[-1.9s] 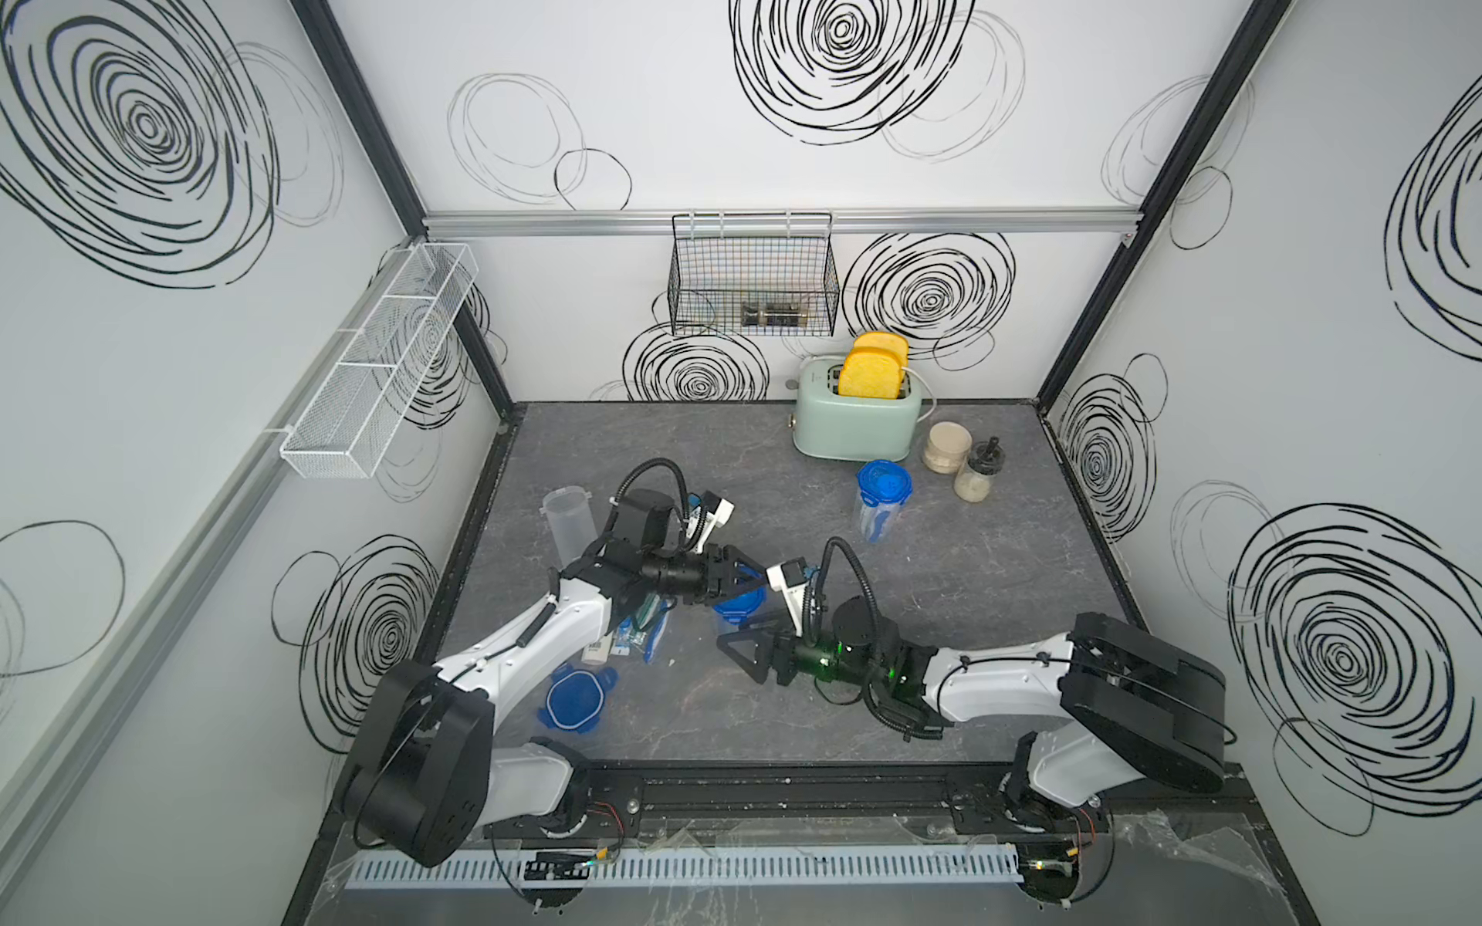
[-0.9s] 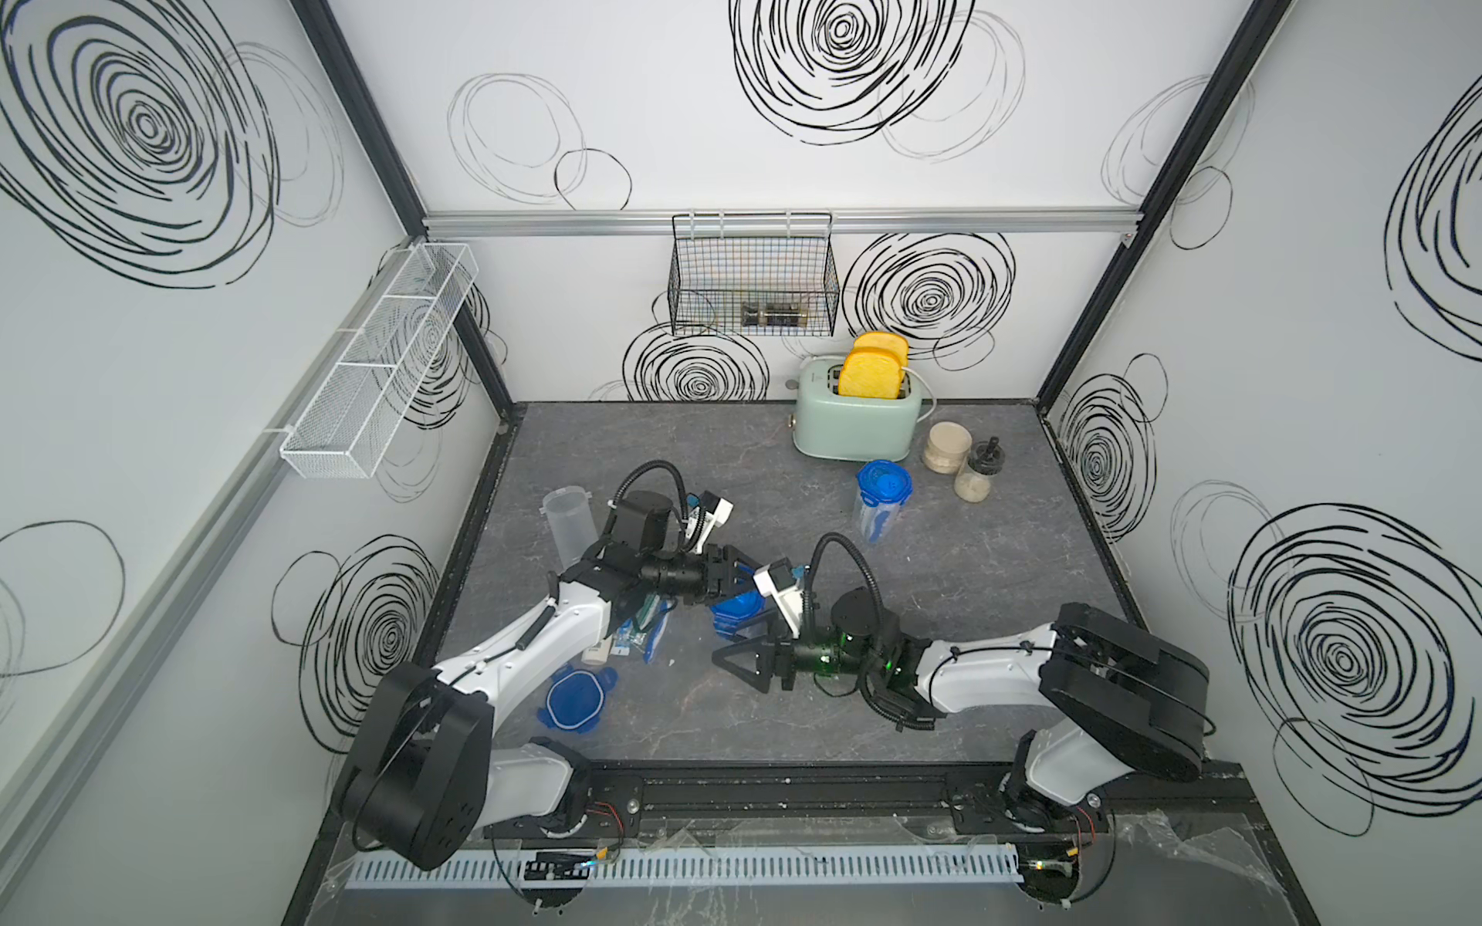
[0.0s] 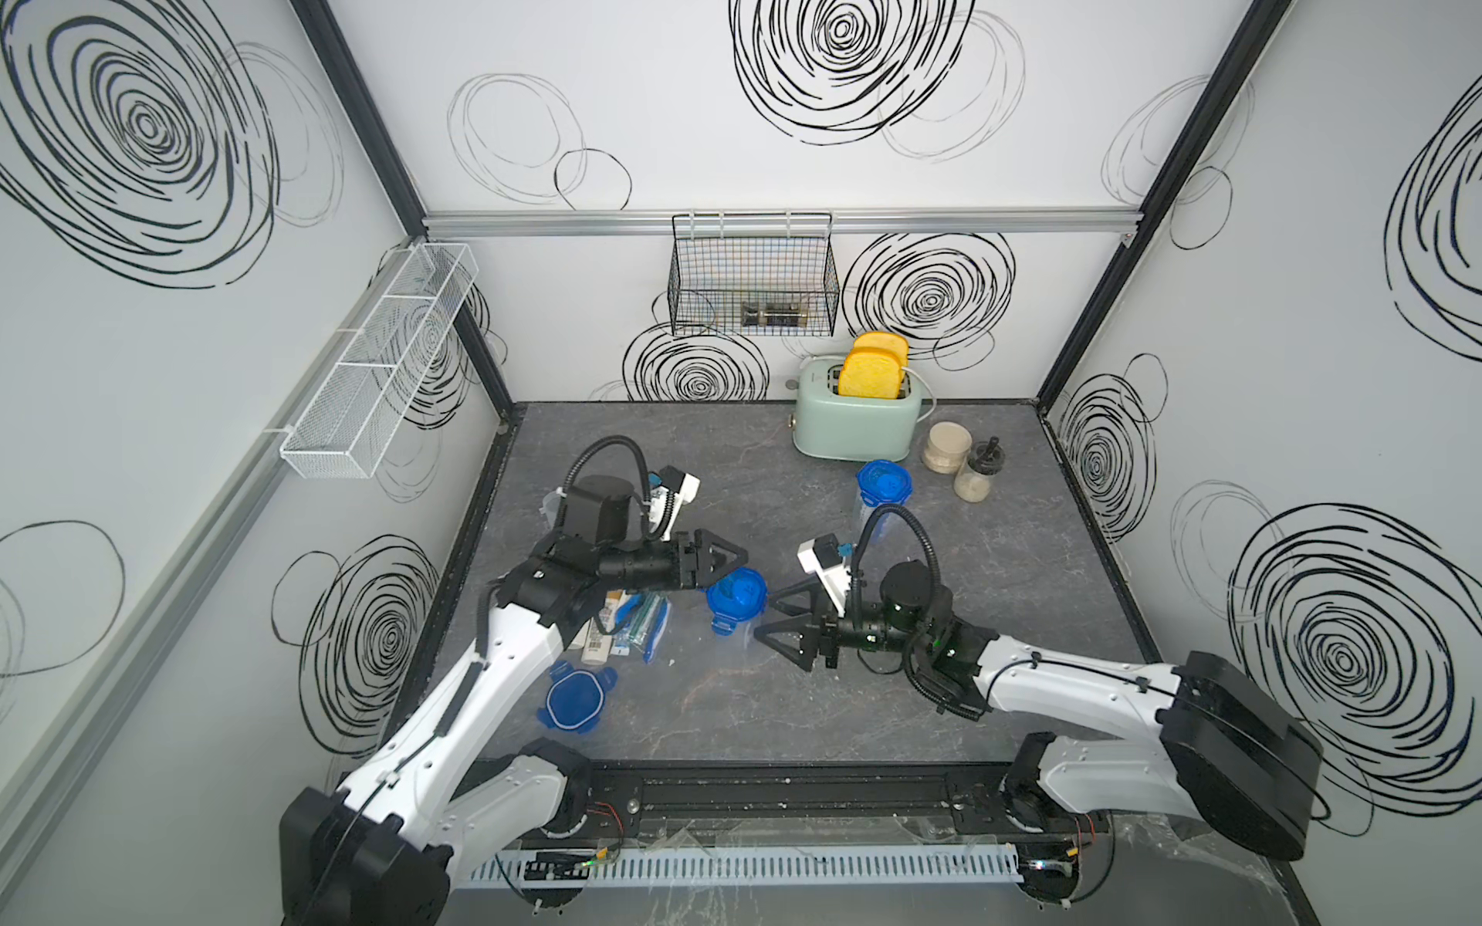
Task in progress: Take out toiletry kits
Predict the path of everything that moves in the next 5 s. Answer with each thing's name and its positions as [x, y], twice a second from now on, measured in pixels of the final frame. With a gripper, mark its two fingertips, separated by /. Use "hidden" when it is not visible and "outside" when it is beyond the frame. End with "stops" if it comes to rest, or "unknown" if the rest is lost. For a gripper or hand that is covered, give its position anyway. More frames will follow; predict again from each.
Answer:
left gripper: [748, 553]/[743, 563] [711, 586]/[709, 597] [732, 581]/[727, 597] [739, 581]/[734, 593] [736, 581]/[732, 593] [741, 576]/[737, 588] [727, 556]/[722, 566] [748, 572]/[742, 582] [769, 588]/[762, 600] stops
right gripper: [766, 602]/[753, 634] [771, 586]/[762, 604] [755, 620]/[741, 646] [762, 618]/[746, 644] [762, 607]/[750, 627] [750, 625]/[735, 652] [760, 628]/[743, 658] [781, 618]/[764, 645] [779, 618]/[761, 641] [760, 625]/[745, 646] [742, 633]/[728, 650]

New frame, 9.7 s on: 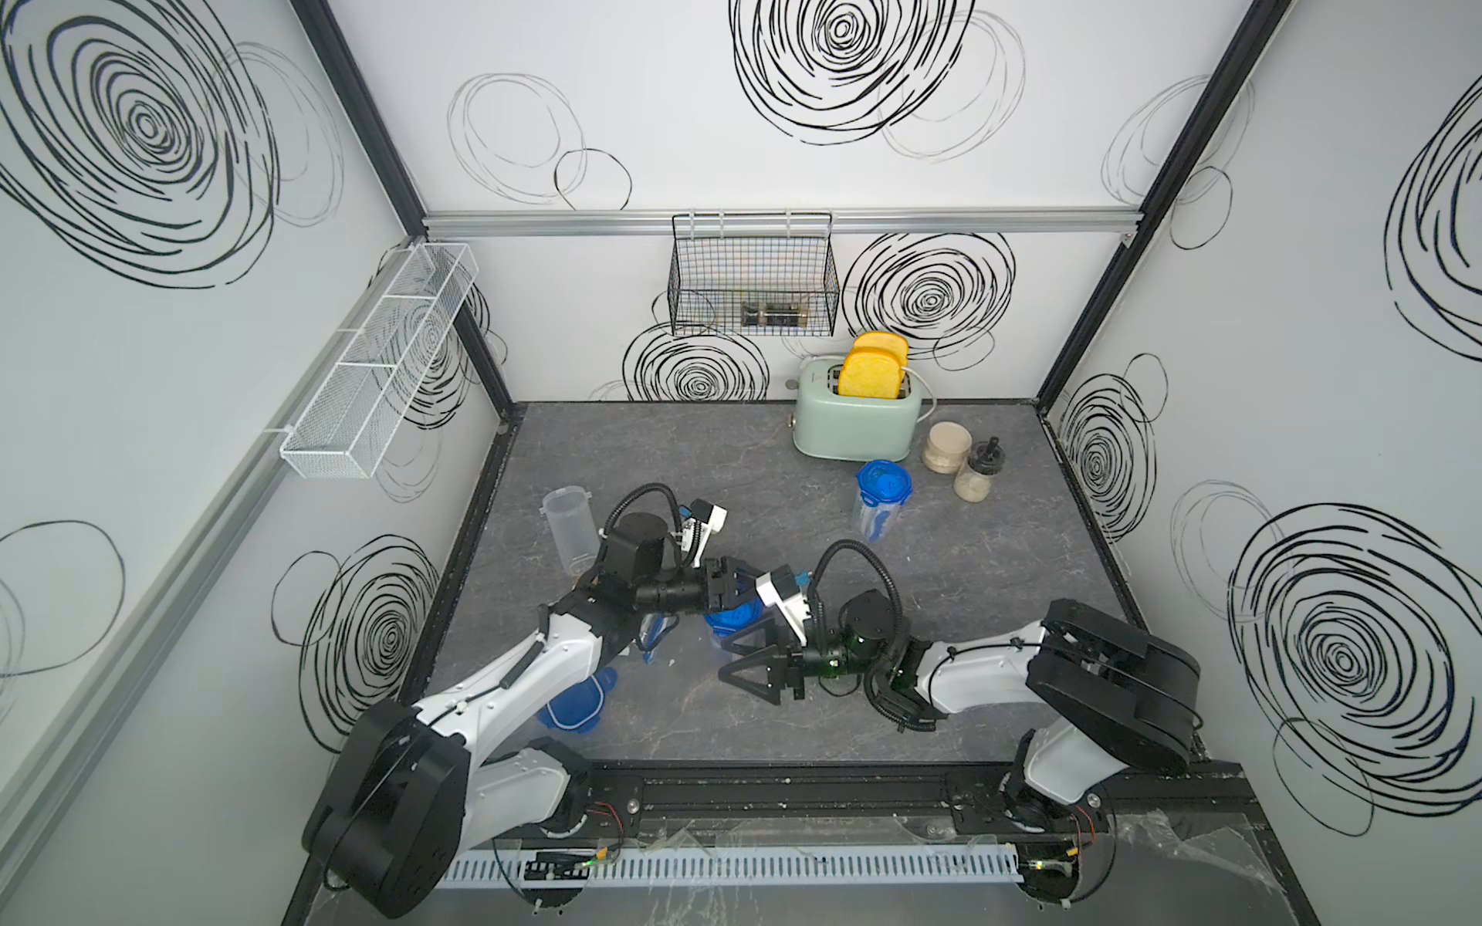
right gripper: [725, 646]/[718, 674] [726, 647]/[717, 668] [727, 648]/[716, 662] [732, 644]/[722, 669] [725, 646]/[720, 681] [742, 642]/[734, 674] [760, 634]/[750, 662] [769, 623]/[757, 644] [764, 611]/[750, 632] [780, 590]/[766, 602] [799, 581]/[780, 597]

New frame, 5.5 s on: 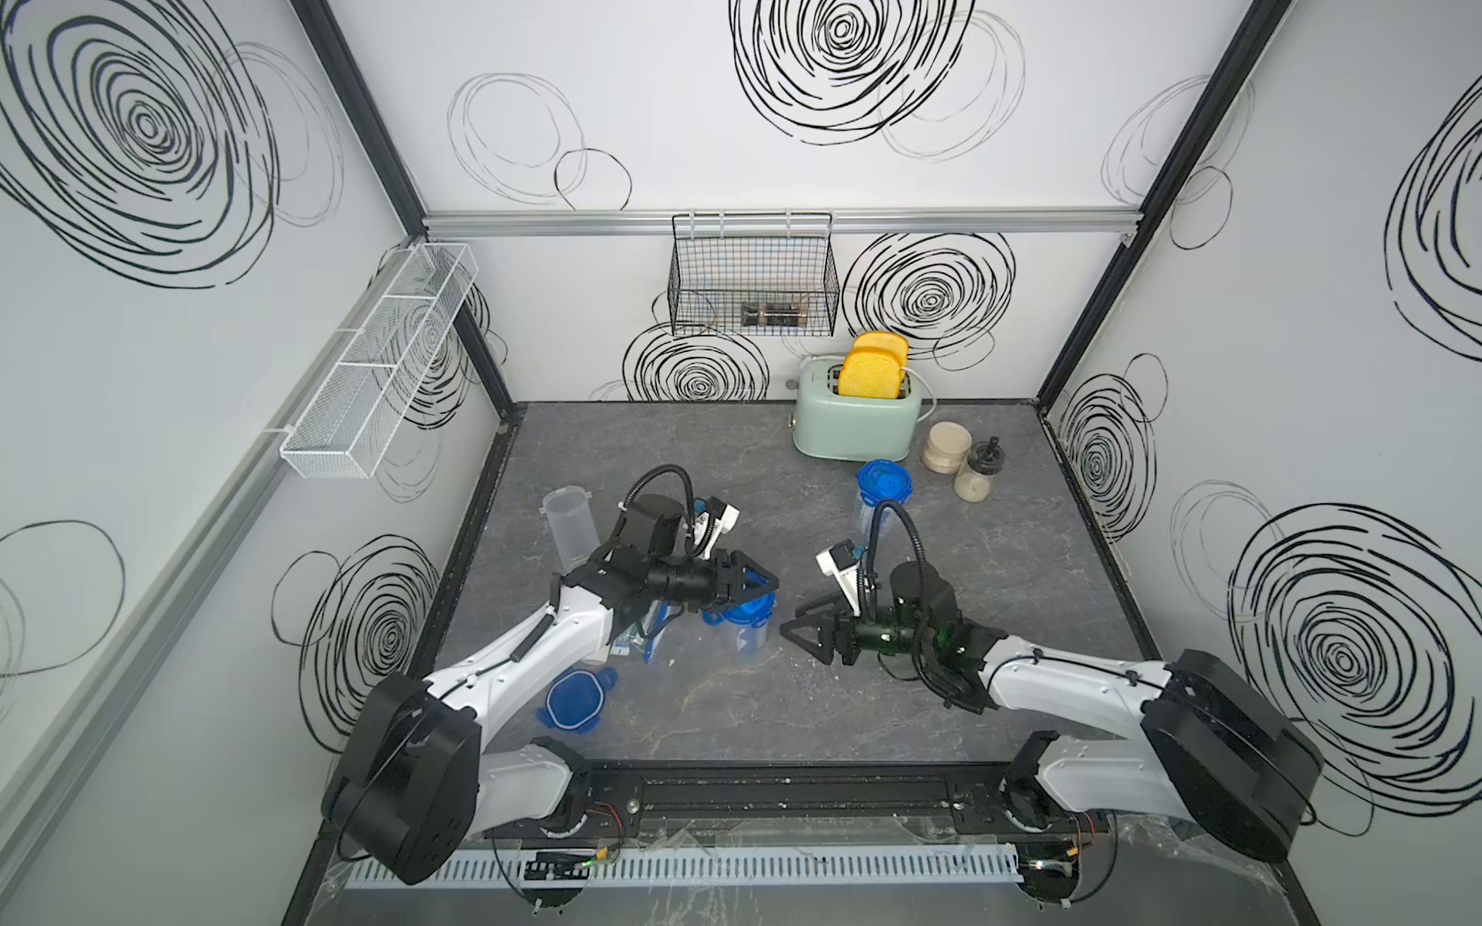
right gripper: [794, 611]/[780, 630] [773, 619]/[761, 639] [765, 623]/[753, 644] [759, 626]/[747, 647] [754, 629]/[742, 650] [753, 630]/[741, 652] [753, 630]/[741, 653] [753, 633]/[742, 656] [754, 637]/[744, 660] [755, 640]/[745, 664] [757, 646]/[750, 674]

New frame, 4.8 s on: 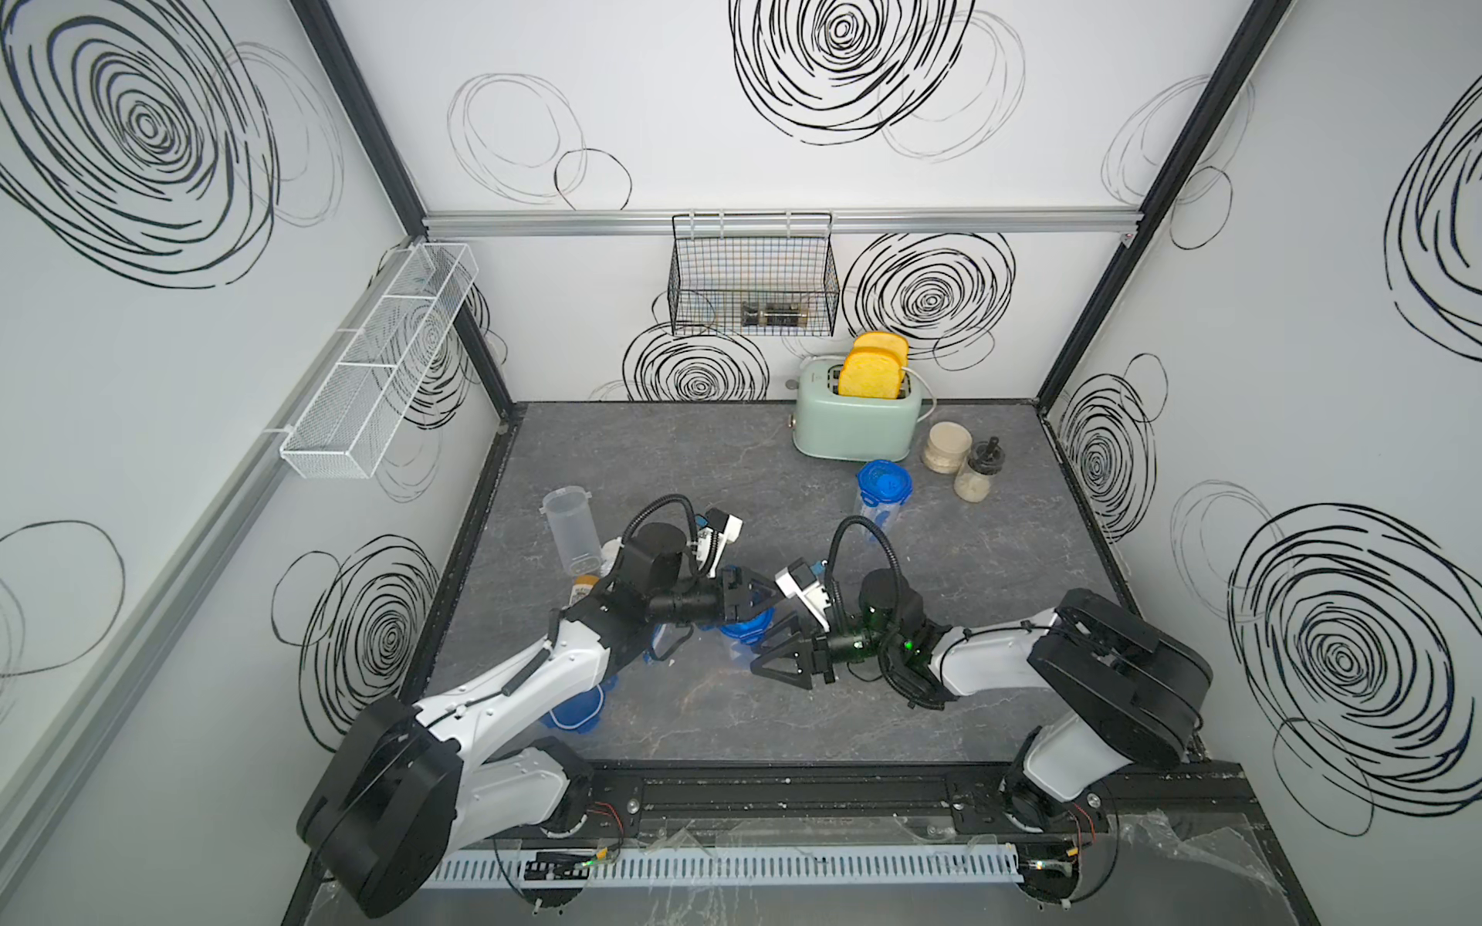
clear container with blue lid: [743, 616] [750, 620] [762, 620] [766, 618] [764, 614] [762, 613] [762, 613] [761, 613] [761, 612] [765, 604] [772, 601]
right gripper: [757, 644]/[750, 669] [757, 651]/[750, 681] [746, 664]/[750, 699] [762, 657]/[765, 691] [791, 629]/[780, 658] [799, 611]/[782, 642] [796, 604]/[780, 639] [792, 604]/[776, 640] [787, 603]/[769, 640] [803, 588]/[780, 619] [829, 576]/[802, 605]

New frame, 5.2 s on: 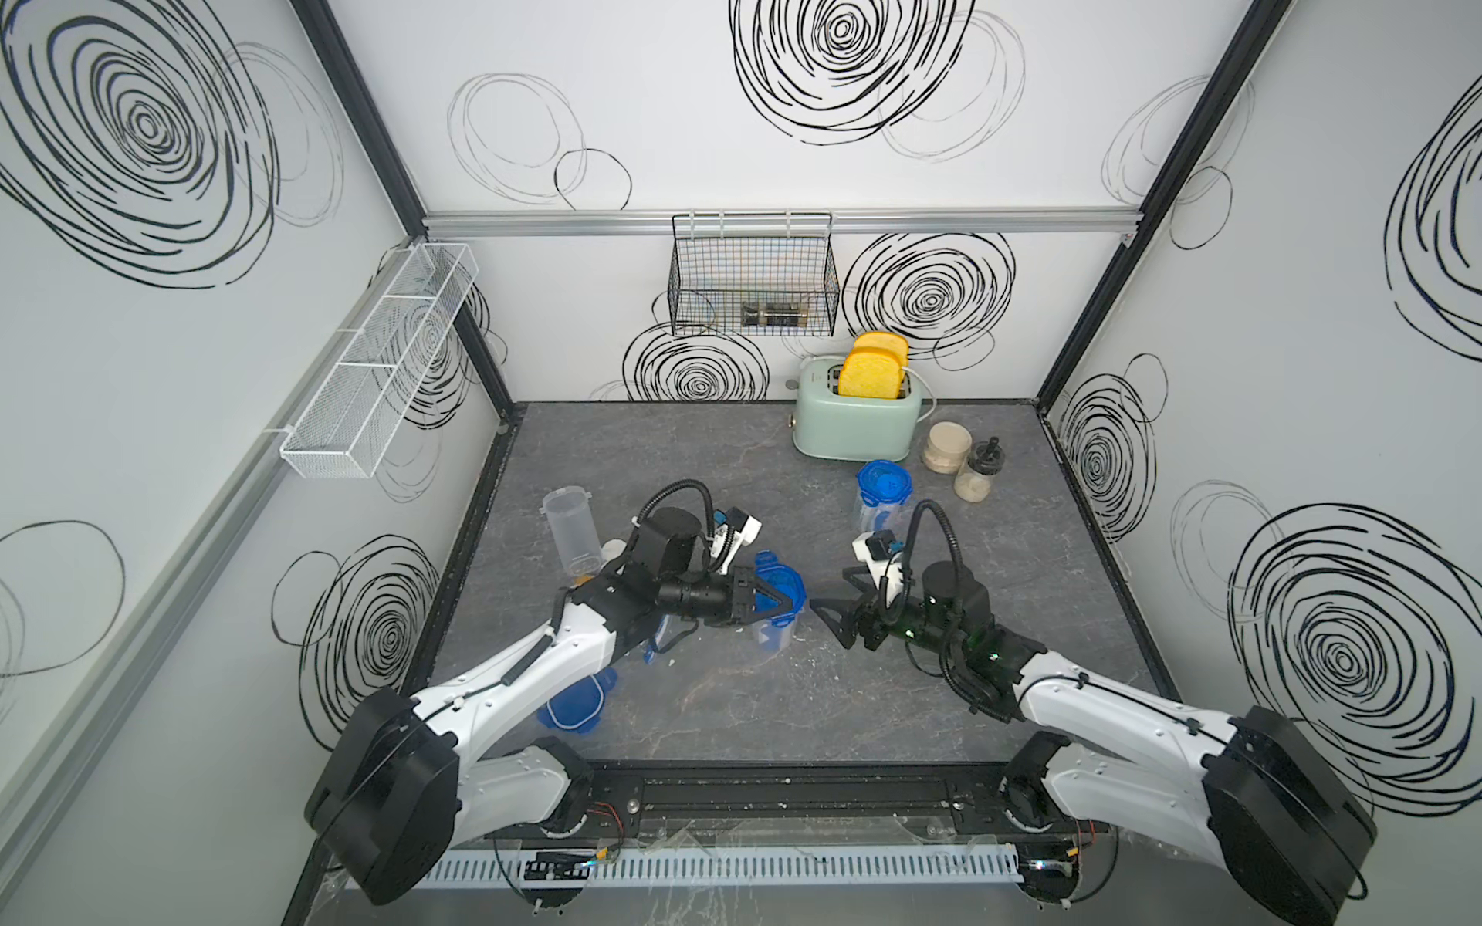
left gripper: [797, 602]/[790, 613] [799, 595]/[792, 609] [797, 586]/[790, 597] [797, 582]/[790, 595] [796, 581]/[789, 595] [794, 580]/[787, 594] [796, 579]/[789, 594] [792, 557]/[785, 571] [777, 535]/[772, 544] [769, 559]/[764, 568] [760, 583]/[756, 592]
right gripper: [838, 574]/[811, 604] [857, 586]/[836, 604] [804, 620]/[792, 644] [790, 626]/[778, 647] [787, 627]/[776, 648] [785, 631]/[775, 654] [780, 639]/[777, 669] [779, 639]/[787, 676] stops

